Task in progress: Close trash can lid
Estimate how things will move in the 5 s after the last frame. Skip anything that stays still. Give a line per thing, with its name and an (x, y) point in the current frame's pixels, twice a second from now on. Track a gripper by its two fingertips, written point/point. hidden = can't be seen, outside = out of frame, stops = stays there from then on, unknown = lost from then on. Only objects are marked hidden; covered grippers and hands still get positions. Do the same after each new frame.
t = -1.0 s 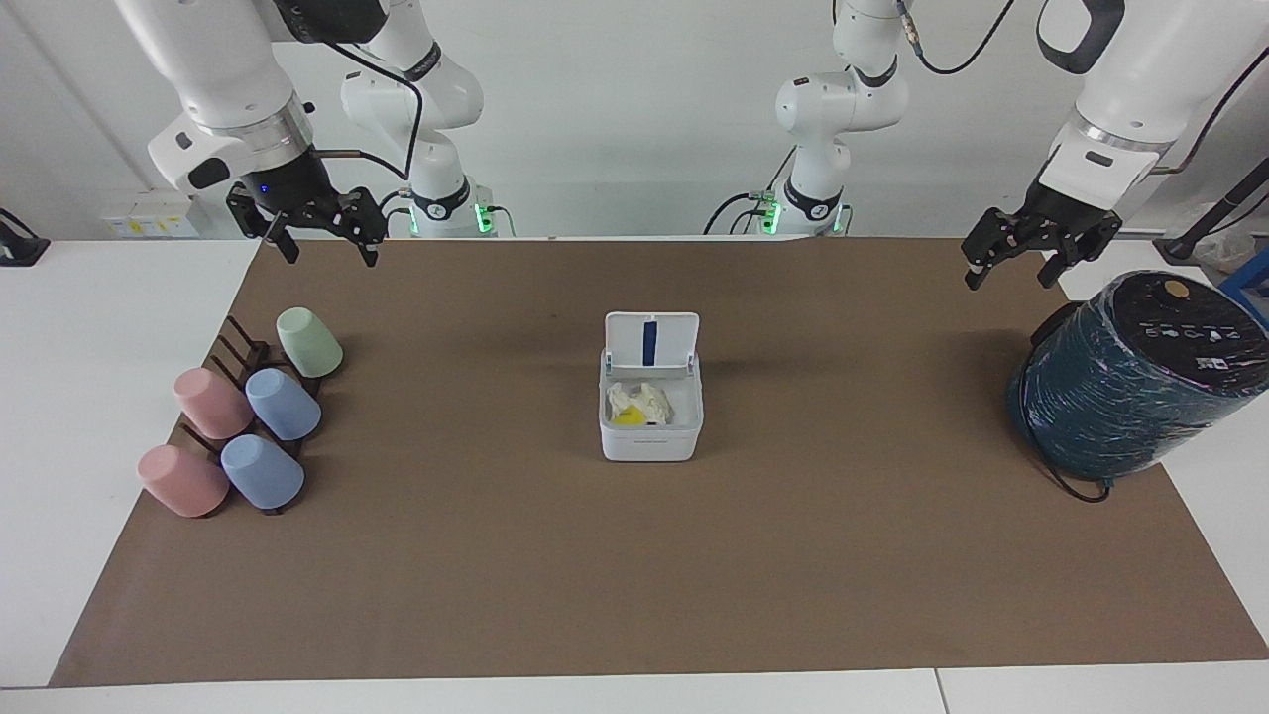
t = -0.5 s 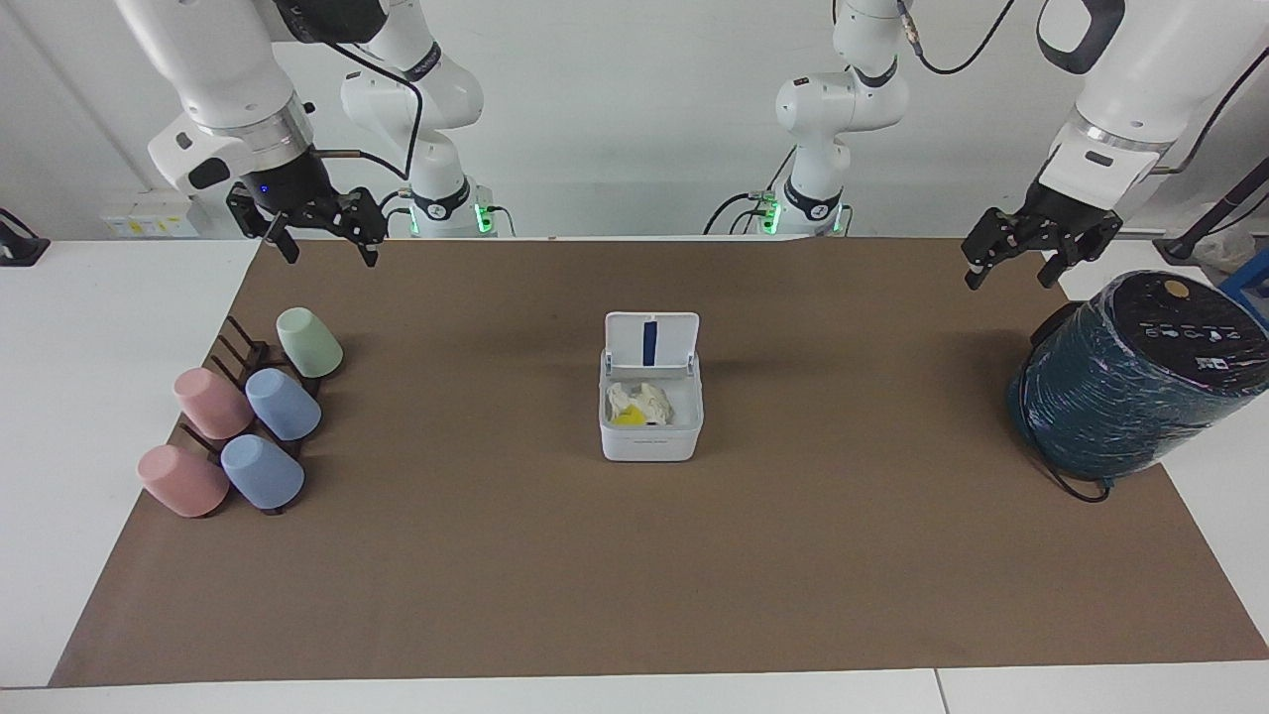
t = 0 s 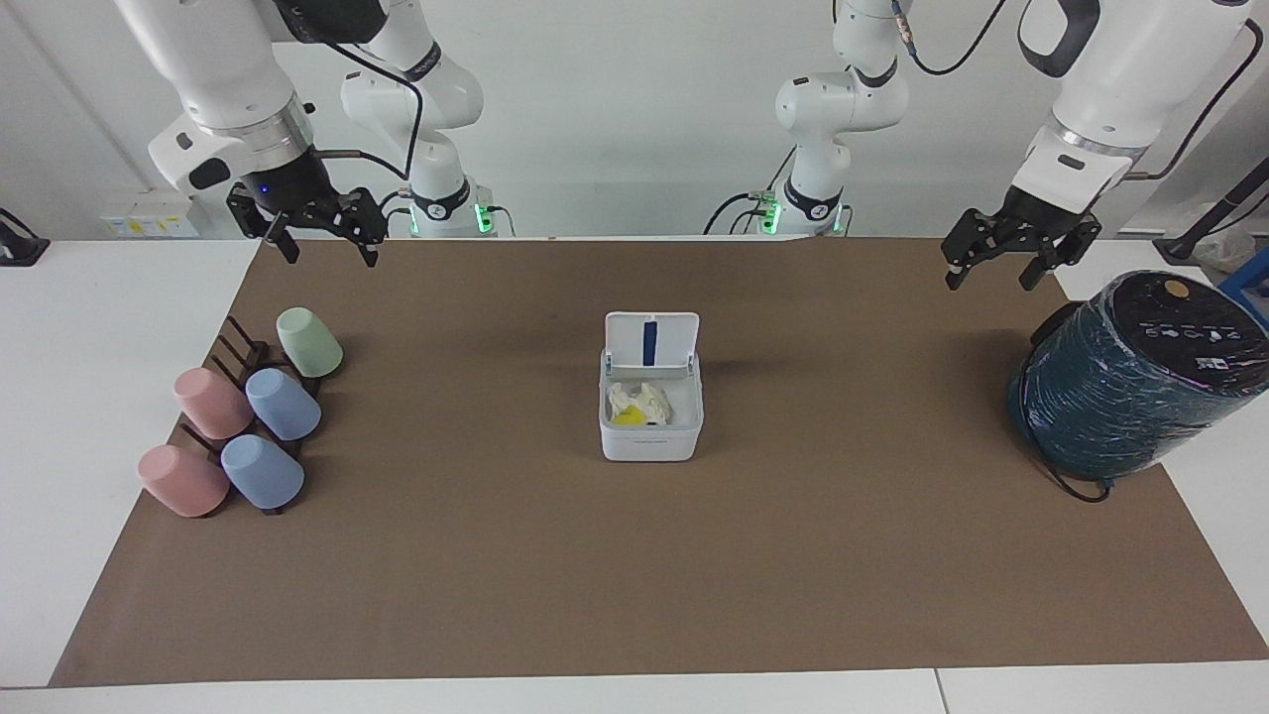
white trash can lid: (650, 339) (650, 339) (650, 339) (650, 339) (650, 339) (650, 346) (650, 355) (650, 362) (650, 376) stops
robot's left gripper: (959, 283)/(1029, 282) (907, 280)/(976, 281) (820, 271)/(884, 270) (751, 272)/(765, 271) (698, 286)/(707, 286) (665, 325)/(674, 325) (657, 365)/(666, 365) (668, 383)/(676, 384) (664, 404)/(673, 404) stops

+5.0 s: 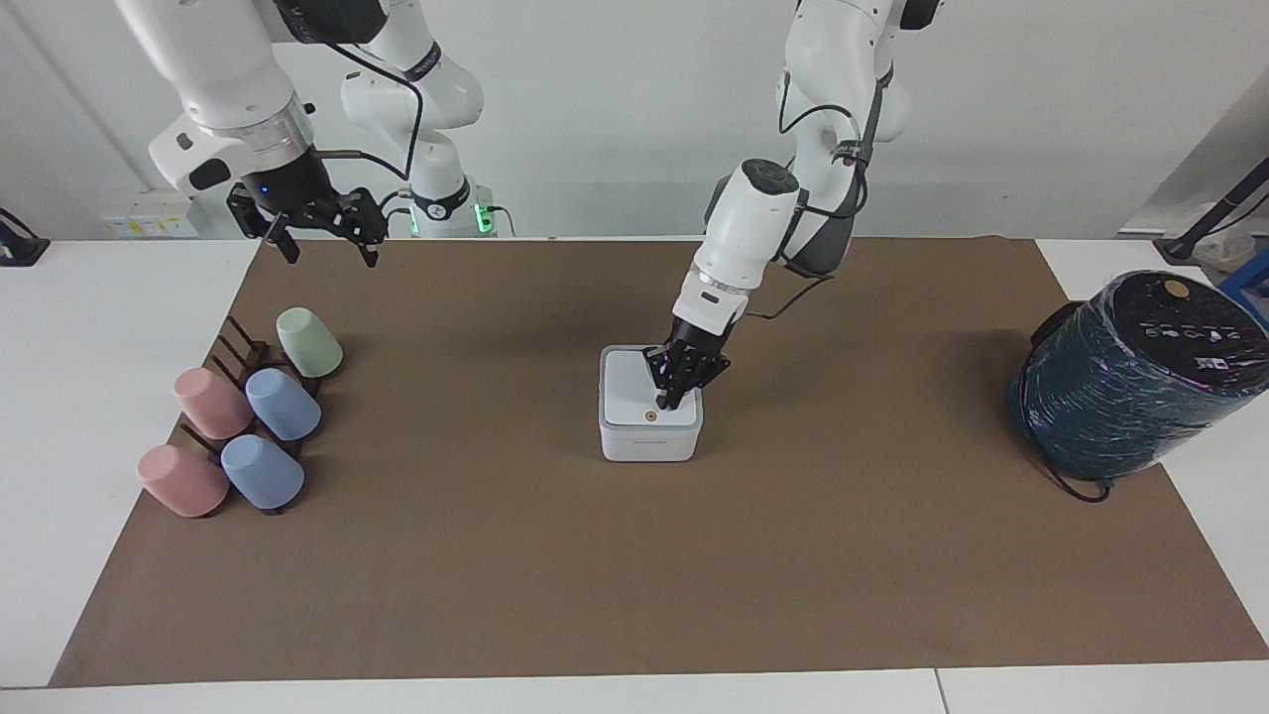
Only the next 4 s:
robot's left gripper: (660, 407)/(671, 407) (660, 407)/(670, 407) (652, 404)/(653, 404) (649, 405)/(650, 405) (648, 404)/(650, 404) (735, 383)/(737, 383) (918, 338)/(922, 337) (976, 285)/(1010, 282) (976, 258)/(1047, 256)

